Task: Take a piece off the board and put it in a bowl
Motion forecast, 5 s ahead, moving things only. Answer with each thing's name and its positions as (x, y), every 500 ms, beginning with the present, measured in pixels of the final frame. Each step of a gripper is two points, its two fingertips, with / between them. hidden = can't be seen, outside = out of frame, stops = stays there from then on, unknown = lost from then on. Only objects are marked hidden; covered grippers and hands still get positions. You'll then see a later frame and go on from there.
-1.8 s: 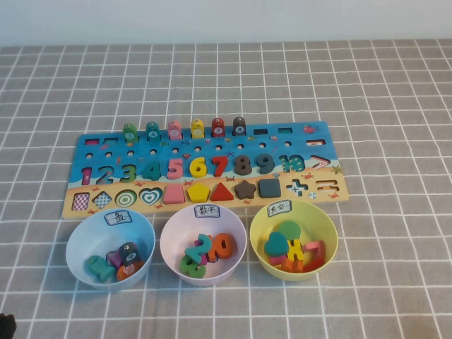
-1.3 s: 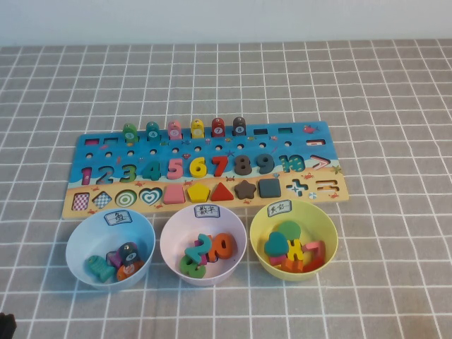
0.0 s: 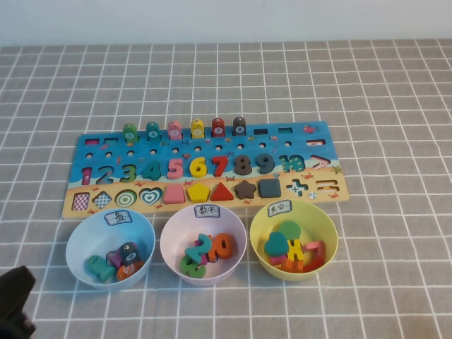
robot's left gripper: (21, 277)/(21, 277) (62, 228)/(62, 228) (99, 177)/(99, 177) (135, 154)/(135, 154) (125, 132)/(125, 132) (131, 102)/(131, 102) (112, 114)/(130, 116) (111, 123)/(132, 124) (114, 127)/(135, 127) (116, 124)/(136, 125) (118, 131)/(138, 131)

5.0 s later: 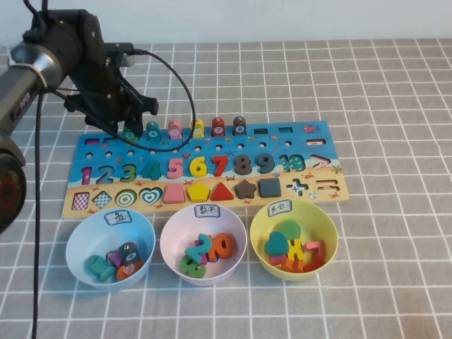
green fish peg: (130, 133) (130, 133) (130, 133) (130, 133) (130, 133) (129, 126) (118, 112) (118, 110) (84, 191) hidden hidden
robot's left gripper: (118, 131)/(138, 131) (118, 129)/(138, 130) (119, 129)/(139, 130) (123, 128)/(137, 129) (124, 129)/(136, 129) (123, 123)/(134, 123) (113, 110)/(125, 111) (116, 72)/(129, 74) (69, 176)/(85, 181) (57, 249)/(73, 254) (75, 264)/(90, 268)

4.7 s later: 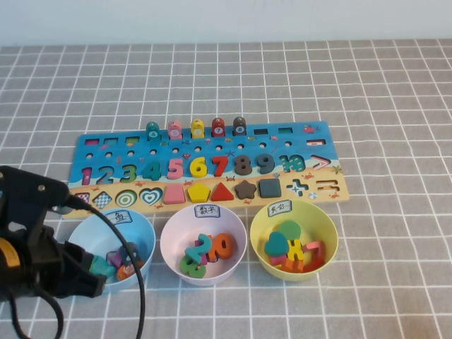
robot's left gripper: (68, 256)/(83, 261) (76, 268)/(91, 273) (87, 266)/(101, 270) (95, 259)/(109, 263) (93, 266)/(107, 270) (95, 265)/(110, 270) (90, 258)/(118, 265) (81, 228)/(109, 234) (27, 231)/(28, 231) outside outside

